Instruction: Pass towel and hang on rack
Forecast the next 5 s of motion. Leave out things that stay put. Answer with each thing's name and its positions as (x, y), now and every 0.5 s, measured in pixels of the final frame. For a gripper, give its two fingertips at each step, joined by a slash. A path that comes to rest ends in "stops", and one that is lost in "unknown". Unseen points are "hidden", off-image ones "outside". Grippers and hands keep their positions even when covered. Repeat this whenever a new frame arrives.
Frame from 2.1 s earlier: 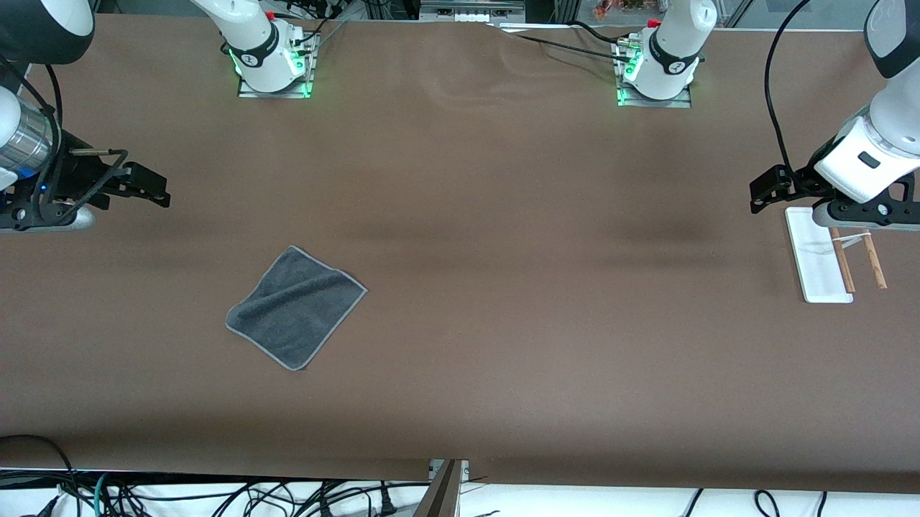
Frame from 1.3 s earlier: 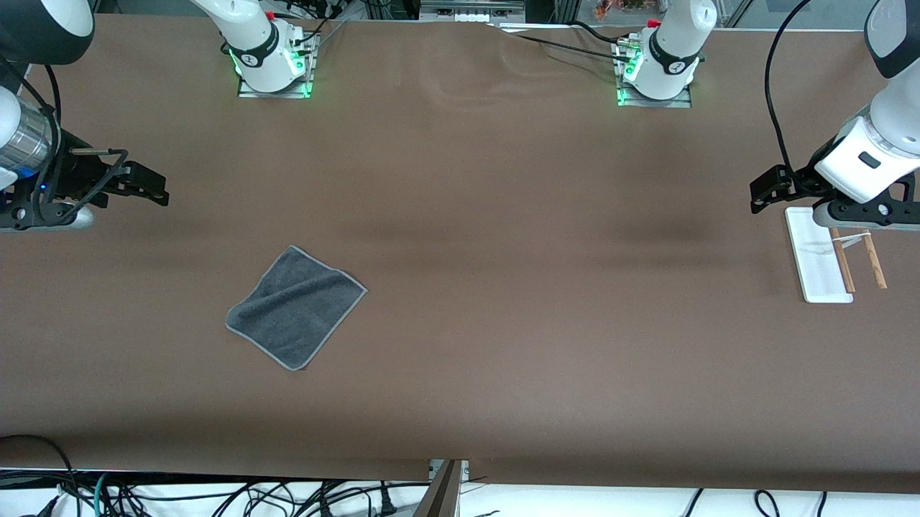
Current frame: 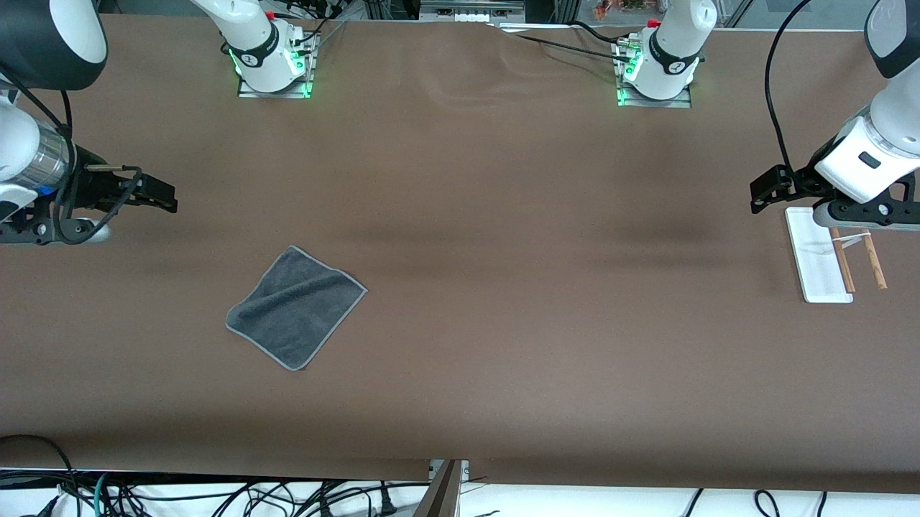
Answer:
gray and pink towel: (296, 307) (296, 307) (296, 308) (297, 310) (297, 311) (297, 311) (315, 301) (377, 293) (459, 276) (522, 256) (556, 246)
robot's left gripper: (755, 207)/(811, 210) (755, 208)/(811, 210) (755, 207)/(811, 210) (755, 207)/(811, 210) (755, 207)/(811, 210) (755, 207)/(811, 210) (754, 206)/(810, 209) (731, 198)/(780, 202) (688, 199)/(732, 209) (641, 205)/(677, 230) (603, 213)/(621, 251)
robot's right gripper: (120, 210)/(173, 208) (200, 279)/(246, 273) (253, 337)/(291, 320) (268, 365)/(303, 346) (284, 364)/(306, 351) (295, 358)/(296, 357) (316, 333)/(317, 332) (388, 300)/(389, 300) (457, 267)/(458, 268) (526, 247)/(527, 248) (576, 225)/(576, 226)

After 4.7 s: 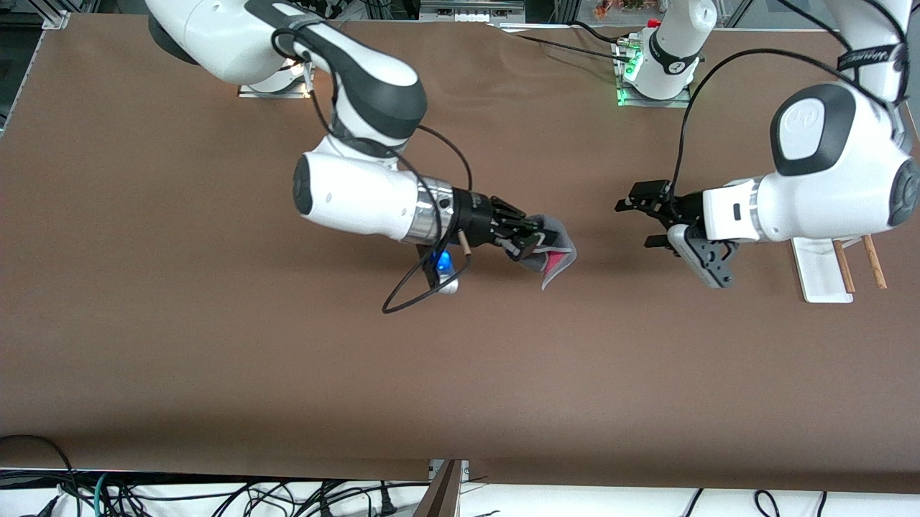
gray and pink towel: (549, 248) (563, 243) (568, 241) (568, 241) (582, 252) (610, 266) (719, 257) (801, 243) (845, 232) (859, 230) (854, 231)
robot's left gripper: (619, 206)/(646, 239) (593, 216)/(603, 257) (584, 227)/(587, 244) (580, 234)/(580, 235) (587, 237)/(587, 238) (631, 237)/(631, 238) (752, 233)/(752, 234) (842, 208)/(843, 208) (914, 217)/(915, 218) outside (919, 227)/(919, 228)
robot's right gripper: (552, 237)/(553, 238) (577, 226)/(577, 227) (576, 227)/(576, 228) (576, 227)/(576, 228) (565, 225)/(576, 242) (497, 251)/(514, 288) (405, 266)/(426, 298) (310, 231)/(343, 246) (171, 212)/(212, 212) (135, 188)/(190, 187) (126, 189)/(182, 189)

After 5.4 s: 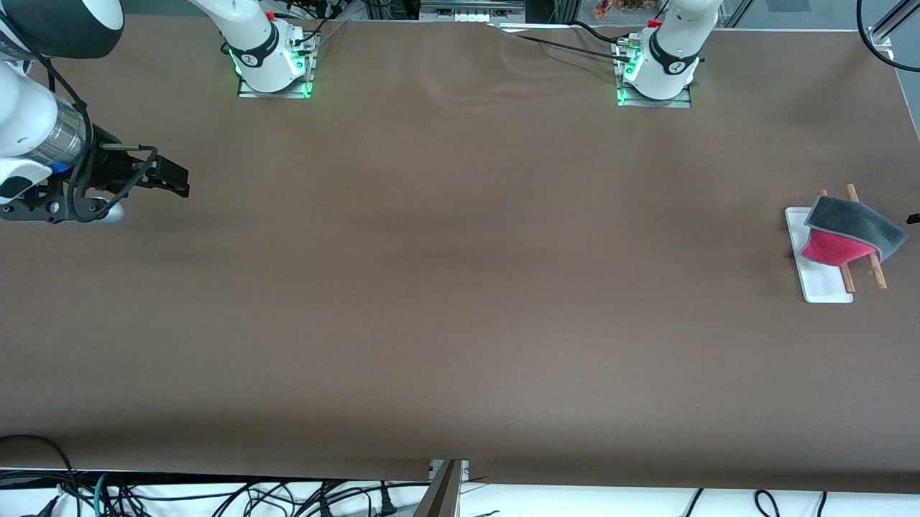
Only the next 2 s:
robot's left gripper: (911, 222)/outside (906, 222)/outside (858, 218)/(906, 240) (774, 215)/(828, 223) (732, 206)/(786, 210)
robot's right gripper: (129, 192)/(184, 192) (115, 198)/(171, 199) stops

